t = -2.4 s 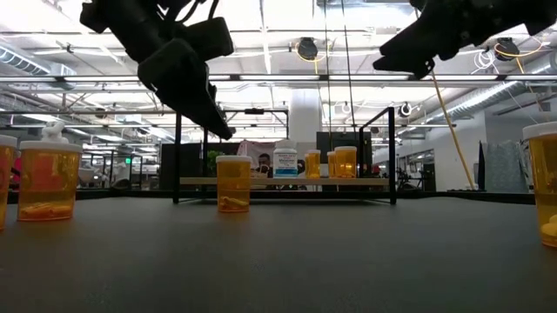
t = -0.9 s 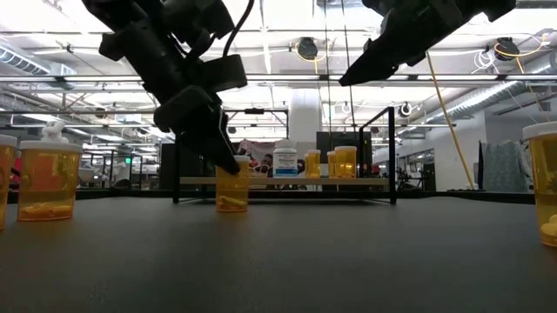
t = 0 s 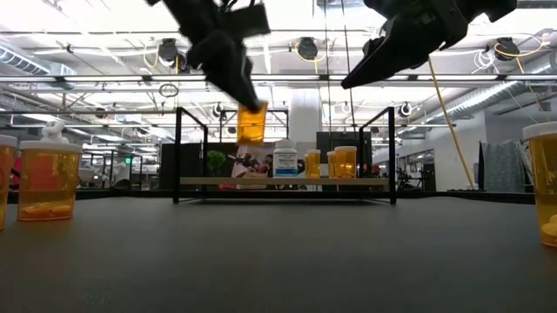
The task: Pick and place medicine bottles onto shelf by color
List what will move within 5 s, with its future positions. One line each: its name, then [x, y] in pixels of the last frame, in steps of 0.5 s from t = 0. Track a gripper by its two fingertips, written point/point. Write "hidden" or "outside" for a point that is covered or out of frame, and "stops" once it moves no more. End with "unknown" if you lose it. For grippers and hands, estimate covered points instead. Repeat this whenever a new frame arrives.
small amber pill bottle: [252, 123] [252, 111] [252, 99] [253, 126] [252, 156] [255, 158] [255, 164] stops
left gripper: [256, 113]/[260, 107] [255, 103]/[259, 98] [254, 93]/[258, 89] [256, 121]/[260, 117] [255, 149]/[259, 145] [260, 151]/[263, 148] [260, 158]/[264, 154] [259, 160]/[263, 156] [255, 141]/[261, 138] [247, 109]/[256, 105] [232, 98]/[238, 91]
right gripper: [343, 89]/[341, 83] [342, 90]/[340, 85] [341, 91]/[339, 87] [340, 92]/[339, 88] [340, 92]/[339, 88] [340, 92]/[339, 88] [340, 92]/[339, 88] [340, 92]/[339, 88] [342, 94]/[340, 90] [346, 98]/[343, 94] [362, 88]/[358, 84]

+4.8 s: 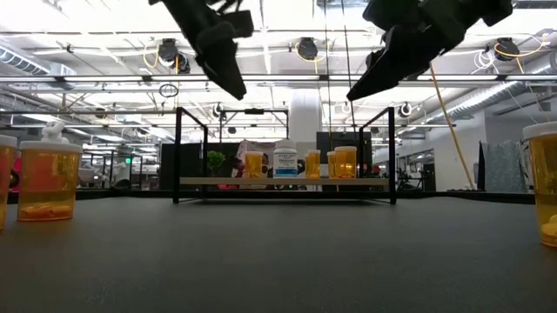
wide amber pill bottle: [49, 181] [49, 181] [49, 181] [49, 181] [49, 181] [50, 181] [58, 176] [99, 144] [166, 101] [213, 90] [241, 99]
left gripper: [240, 100]/[245, 92] [221, 95]/[226, 89] [207, 71]/[212, 65] [145, 92]/[162, 89] [70, 125]/[103, 127] [52, 163]/[84, 153] [57, 166]/[84, 152] [98, 133]/[117, 120] [167, 90]/[178, 80] [215, 80]/[221, 73] [245, 91]/[249, 86]
right gripper: [349, 101]/[346, 96] [381, 70]/[376, 65] [444, 90]/[427, 62] [437, 86]/[423, 64] [411, 73]/[404, 64] stops

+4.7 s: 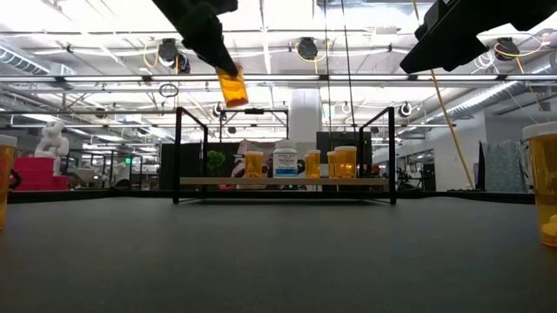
wide amber pill bottle: [231, 85] [248, 108] [250, 137] [252, 150] [253, 158] [253, 161] stops
left gripper: [234, 76]/[238, 70] [252, 101]/[256, 97] [255, 134]/[258, 129] [257, 146]/[261, 141] [259, 152]/[263, 147] [259, 154]/[263, 150] [255, 151]/[259, 147] [253, 114]/[260, 109] [250, 102]/[256, 97] [268, 85]/[274, 78] [283, 66]/[290, 45]
right gripper: [406, 73]/[399, 65] [408, 74]/[401, 66] [413, 73]/[407, 64] [415, 72]/[409, 63] [417, 71]/[410, 63] [417, 71]/[411, 63] [418, 72]/[412, 63] [481, 74]/[446, 42] [500, 85]/[451, 42] [498, 132]/[444, 69] [507, 139]/[442, 73]

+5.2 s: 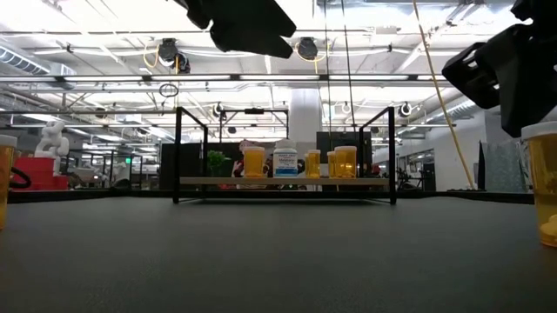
slim amber pill bottle: [550, 184] [550, 184] [551, 184] [550, 184] [549, 184] [543, 174] [436, 126] [350, 50] [344, 42] [335, 28] [331, 20]
left gripper: [289, 58]/[295, 30] [289, 58]/[295, 30] [292, 55]/[298, 26] [292, 55]/[298, 26] [292, 55]/[298, 26] [292, 55]/[298, 26] [296, 46]/[301, 17] [294, 18]/[297, 5] [297, 38]/[303, 19] [321, 54]/[332, 33] [330, 50]/[342, 31]
right gripper: [512, 136]/[442, 72] [513, 164]/[446, 87] [513, 152]/[438, 81] [510, 155]/[439, 82] [508, 157]/[441, 84] [512, 150]/[439, 83] [438, 97]/[395, 62] [354, 36]/[341, 20] [352, 33]/[344, 19] [344, 18]/[339, 9] [340, 11]/[336, 3]

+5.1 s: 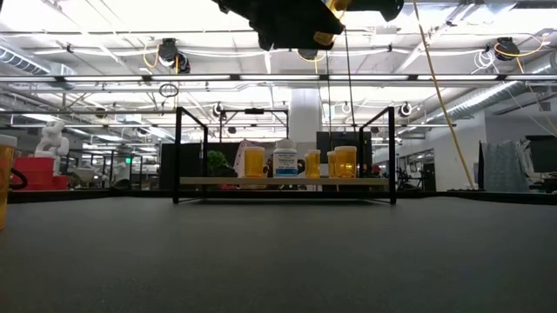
slim amber pill bottle: [331, 19] [332, 21] [327, 9] hidden hidden hidden hidden hidden [318, 51] [314, 65] [315, 68]
left gripper: [331, 49]/[343, 30] [332, 47]/[340, 34] [329, 30]/[336, 16] [323, 6]/[330, 2] outside outside outside outside outside [294, 36]/[296, 19] [300, 50]/[304, 36]
right gripper: [339, 10]/[336, 3] [339, 10]/[336, 3] [338, 14]/[335, 8] outside outside outside outside outside [314, 56]/[312, 50] [311, 70]/[309, 65] [311, 74]/[309, 69]

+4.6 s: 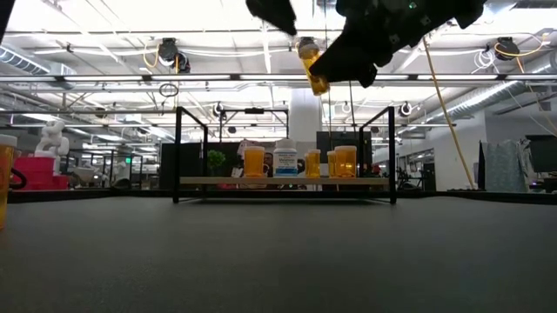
slim amber pill bottle: [313, 68] [315, 68] [315, 68] [315, 68] [315, 69] [316, 70] [312, 72] [302, 78] [287, 84] [254, 91] [231, 109]
left gripper: [294, 36]/[296, 19] [301, 53]/[306, 40] [303, 50]/[313, 38] [305, 60]/[318, 48] [307, 60]/[319, 49] [309, 58]/[319, 49] [307, 59]/[315, 53] [297, 64]/[305, 59] [284, 70]/[291, 66] [254, 82]/[259, 78] [231, 103]/[235, 100]
right gripper: [311, 74]/[309, 69] [312, 74]/[309, 69] [312, 73]/[309, 68] [312, 73]/[309, 68] [312, 75]/[310, 69] [313, 76]/[311, 70] [315, 77]/[313, 68] [318, 79]/[318, 63] [327, 83]/[328, 65] [354, 94]/[351, 89] [346, 96]/[344, 91]

